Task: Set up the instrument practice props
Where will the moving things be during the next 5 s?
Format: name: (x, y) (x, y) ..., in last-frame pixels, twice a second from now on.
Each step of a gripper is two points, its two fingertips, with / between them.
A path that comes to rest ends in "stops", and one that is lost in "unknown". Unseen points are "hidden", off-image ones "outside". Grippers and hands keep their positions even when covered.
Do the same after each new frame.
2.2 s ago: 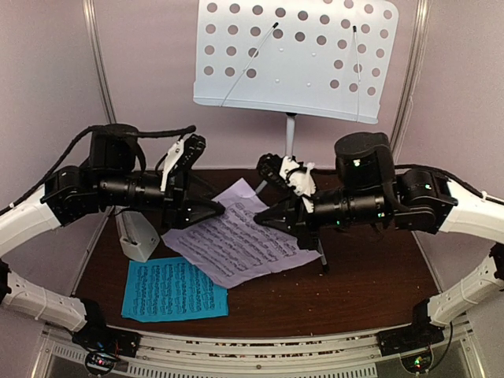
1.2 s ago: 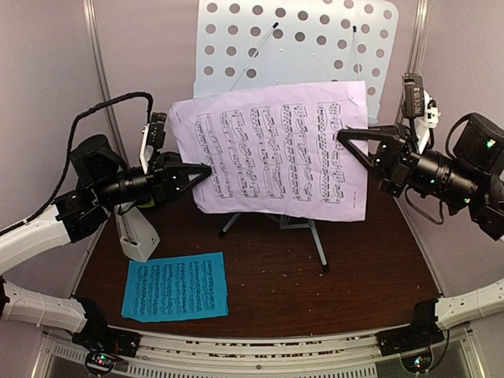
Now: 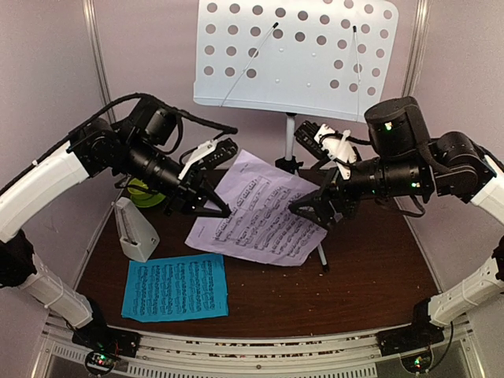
pink music sheet: (260, 213) (277, 235) (283, 218) (333, 96) (357, 52) (352, 44) (344, 47) (341, 47) (338, 49) (336, 47) (332, 46)
robot's left gripper: (229, 214)/(229, 214) (235, 224)/(235, 224) (215, 203)/(215, 213) (194, 91)/(204, 105) (184, 45)/(203, 50) (223, 46)/(247, 59) (235, 52)/(259, 68) (241, 50)/(257, 60) (237, 37)/(247, 43) (246, 47)/(262, 57) (241, 47)/(254, 53)
robot's right gripper: (292, 207)/(313, 170) (278, 225)/(287, 200) (294, 197)/(294, 197) (366, 71)/(366, 71) (393, 18)/(394, 18) (392, 12)/(392, 12) (382, 18)/(382, 18) (379, 18)/(379, 18) (376, 19)/(377, 19) (375, 18)/(375, 18) (371, 19)/(371, 19)

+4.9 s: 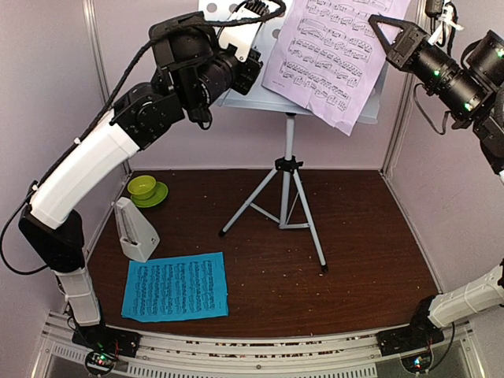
pink music sheet: (332, 46) (330, 46) (320, 45) (289, 44) (268, 40) (256, 35) (256, 38) stops
robot's left gripper: (242, 46)/(255, 53) (250, 53)/(250, 53) (251, 54)/(251, 54) (250, 54)/(251, 54) (252, 54)/(253, 54) (252, 53)/(252, 54) (252, 53)/(252, 53) (244, 48)/(259, 58) (225, 44)/(263, 67) (167, 84)/(204, 101) (169, 207)/(199, 227)
robot's right gripper: (372, 18)/(372, 18) (369, 20)/(369, 20) (358, 19)/(358, 19) (324, 11)/(325, 11) (295, 16)/(295, 16) (290, 7)/(290, 7) (280, 11)/(291, 6) (282, 15)/(300, 7) (294, 3)/outside (333, 6)/(359, 5) (334, 115)/(352, 116)

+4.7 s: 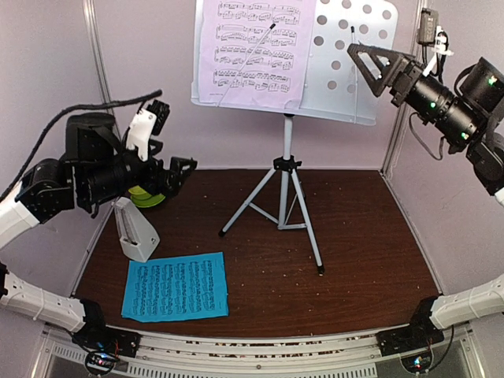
blue music sheet: (176, 287) (176, 287) (176, 287) (241, 280) (252, 282) (252, 282) (252, 282) (252, 282) (252, 282) (252, 279) (253, 277)
robot's left gripper: (163, 147)/(196, 165) (168, 252)/(196, 269) (172, 290)/(199, 303) (245, 283)/(263, 304) (250, 269)/(262, 296) (225, 290)/(229, 326) (230, 305)/(230, 336) (235, 306)/(233, 331) (241, 314)/(238, 336) (240, 316)/(238, 328) (242, 316)/(242, 321)
robot's right gripper: (349, 48)/(368, 50) (313, 162)/(332, 160) (299, 210)/(320, 203) (314, 209)/(337, 198) (314, 224)/(337, 211) (284, 251)/(302, 239) (280, 256)/(294, 248) (274, 263)/(277, 261) (270, 274)/(270, 274) (270, 284)/(270, 284) (268, 288)/(268, 287)

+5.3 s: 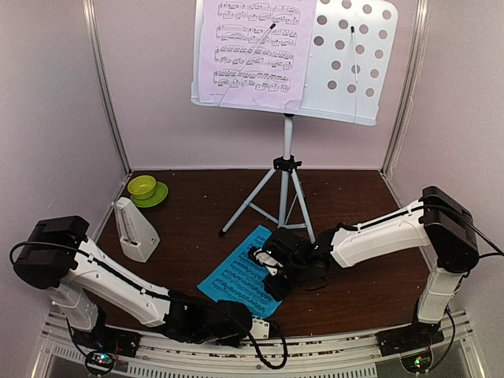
blue music sheet: (254, 276) (252, 274) (243, 266) (237, 241) (220, 212) (195, 206) (233, 257) (247, 257) (260, 256) (269, 255) (276, 253)
robot's left gripper: (251, 315)/(250, 323) (247, 313)/(247, 313) (234, 286)/(234, 286) (226, 235)/(226, 235) (189, 185)/(189, 185) (193, 161)/(193, 161) (255, 244)/(256, 244) (275, 256)/(275, 256) (283, 263)/(283, 263) (288, 264)/(289, 264) (296, 265)/(296, 265)
robot's right gripper: (266, 291)/(266, 291) (263, 269)/(268, 265) (281, 253)/(298, 234) (303, 234)/(321, 211) (305, 231)/(325, 205) (298, 234)/(320, 209) (303, 220)/(325, 219) (286, 235)/(307, 251) (285, 231)/(304, 256) (292, 226)/(309, 256) (287, 237)/(299, 254)

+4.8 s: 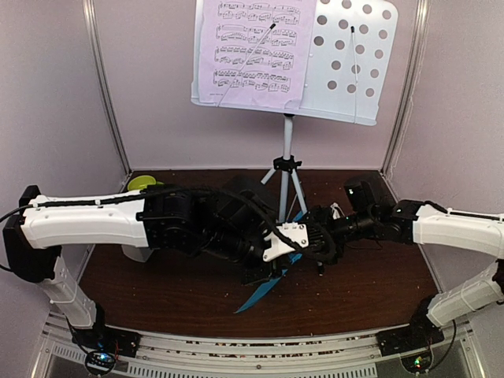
blue music sheet: (274, 256) (280, 247) (282, 236) (270, 210) (267, 178) (277, 140) (293, 107) (313, 91) (316, 97) (303, 78) (287, 55)
robot's left gripper: (289, 266)/(289, 266) (296, 268)/(296, 270) (217, 230)/(231, 262) (191, 218)/(211, 237) (195, 210)/(213, 236) (208, 179)/(219, 205) (247, 129)/(252, 135) (268, 91)/(281, 100) (283, 75)/(291, 80) (287, 60)/(288, 61) (266, 22)/(266, 22)
robot's right gripper: (289, 230)/(303, 255) (297, 250)/(298, 252) (295, 224)/(295, 224) (289, 230)/(289, 230) (297, 185)/(296, 184) (307, 143)/(307, 143) (320, 109)/(320, 109) (357, 90)/(356, 91) (351, 106)/(351, 106) (368, 85)/(371, 91) (378, 61)/(394, 73)

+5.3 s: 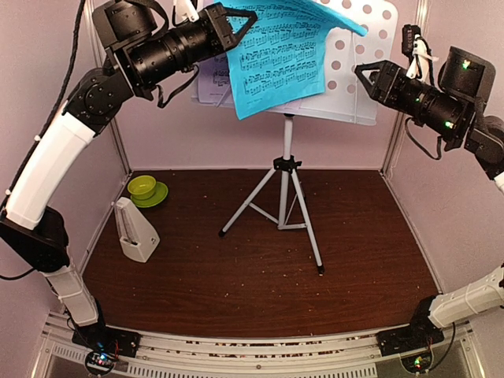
blue music sheet: (279, 43) (289, 46) (289, 46) (284, 39) (283, 37) (293, 36) (309, 36) (324, 40) (333, 46) (337, 46) (340, 48)
robot's left gripper: (255, 17)/(256, 17) (271, 28)/(271, 28) (272, 29)/(272, 29) (266, 19)/(266, 19) (265, 18)/(266, 18) (271, 21)/(271, 21) (291, 22)/(291, 22) (302, 26)/(305, 27) (313, 32)/(313, 32) (312, 26)/(313, 26) (310, 28)/(319, 33)
robot's right gripper: (357, 69)/(370, 75) (346, 0)/(353, 9) outside/(353, 10) (359, 33)/(373, 43) (352, 58)/(356, 60) (355, 59)/(355, 59) (352, 59)/(353, 59) (350, 58)/(351, 58) (348, 59)/(348, 59) (346, 58)/(346, 58) (343, 58)/(347, 59)

